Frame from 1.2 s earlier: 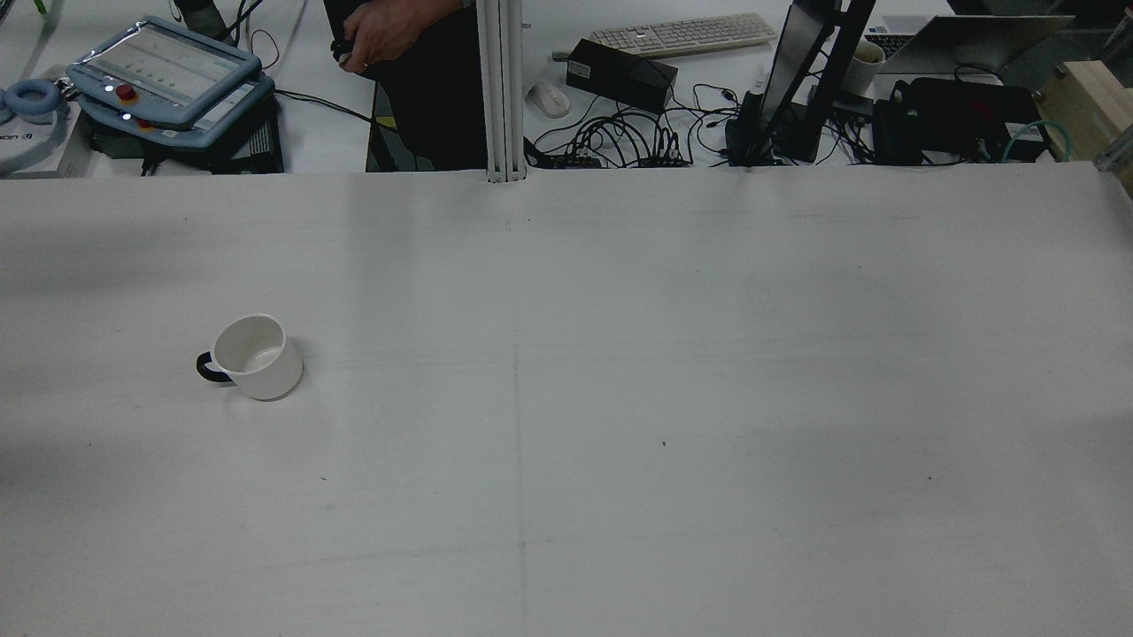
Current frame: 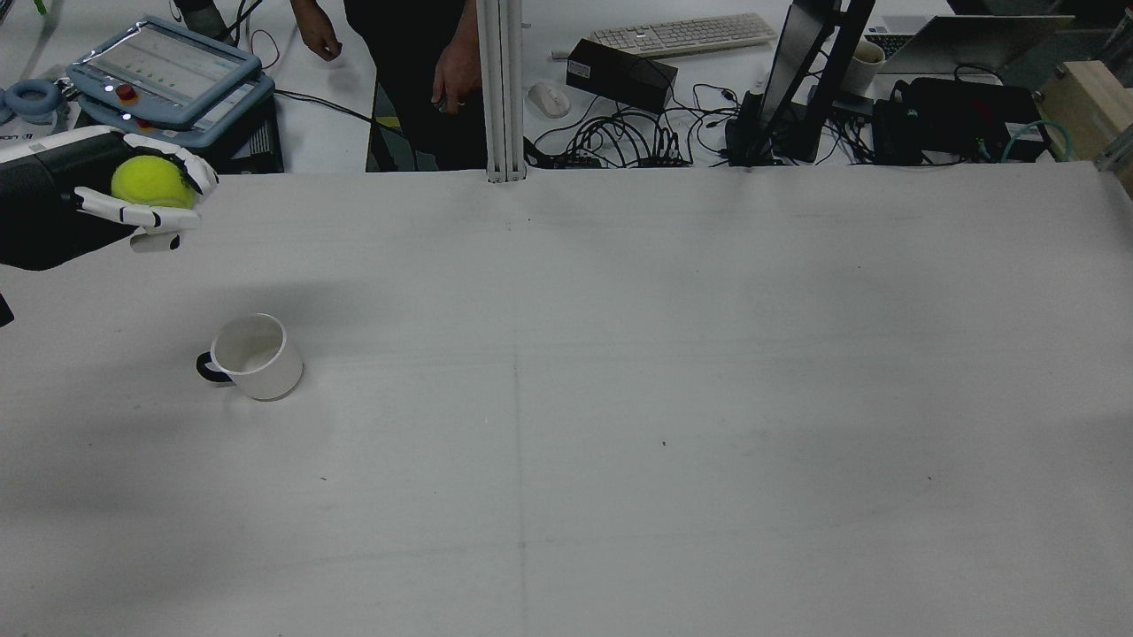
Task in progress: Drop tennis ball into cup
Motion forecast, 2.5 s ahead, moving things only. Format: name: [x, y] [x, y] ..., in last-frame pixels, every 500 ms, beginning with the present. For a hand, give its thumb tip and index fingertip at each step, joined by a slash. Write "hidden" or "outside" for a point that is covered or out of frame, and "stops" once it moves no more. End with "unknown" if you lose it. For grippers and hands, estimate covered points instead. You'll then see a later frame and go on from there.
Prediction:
yellow tennis ball: [152, 188] [160, 224] [168, 260] [234, 328] [258, 352] [260, 354]
black and white robot hand: [198, 218]/[205, 193] [205, 259]/[225, 199] [212, 300]/[245, 205] [208, 315]/[247, 214] [171, 281]/[207, 175] outside
human hand on the left: [338, 48]/[331, 57] [339, 59]/[336, 67] [340, 69]/[342, 78] stops

